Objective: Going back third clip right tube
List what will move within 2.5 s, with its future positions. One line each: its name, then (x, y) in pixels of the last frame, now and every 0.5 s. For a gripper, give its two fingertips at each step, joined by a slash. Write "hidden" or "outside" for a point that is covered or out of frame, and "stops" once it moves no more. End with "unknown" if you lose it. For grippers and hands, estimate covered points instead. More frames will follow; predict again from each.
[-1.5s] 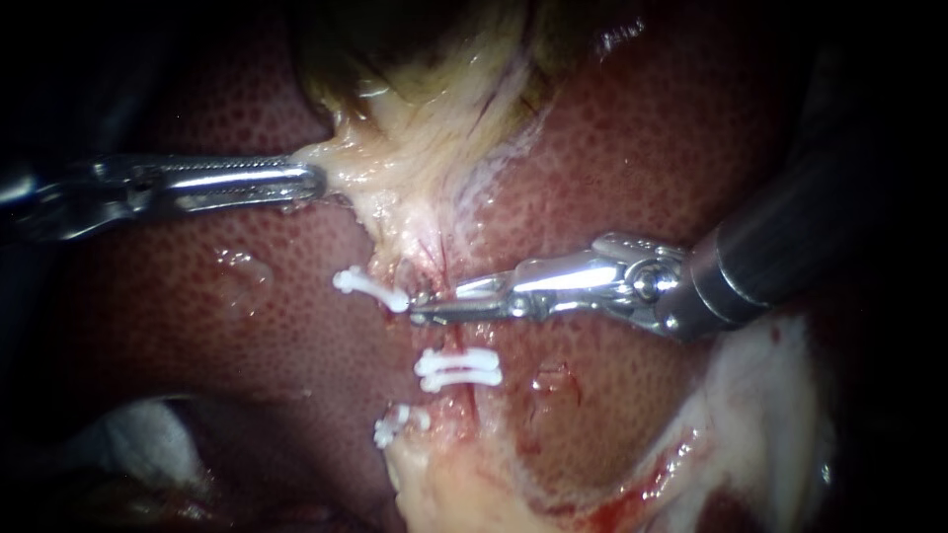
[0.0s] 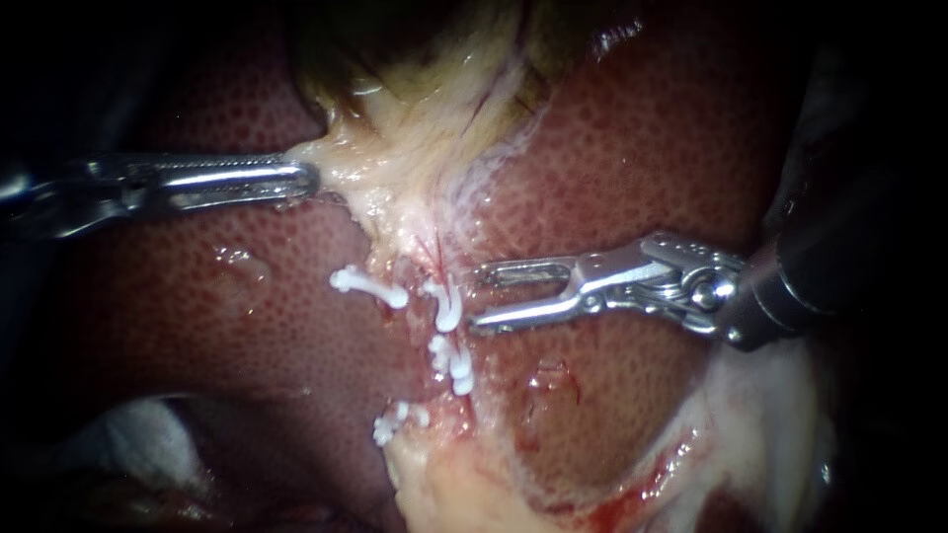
right gripper: (474, 274)/(470, 324) (450, 284)/(434, 340) (446, 284)/(430, 342) (479, 271)/(475, 329) (533, 262)/(537, 335) (566, 256)/(575, 339)

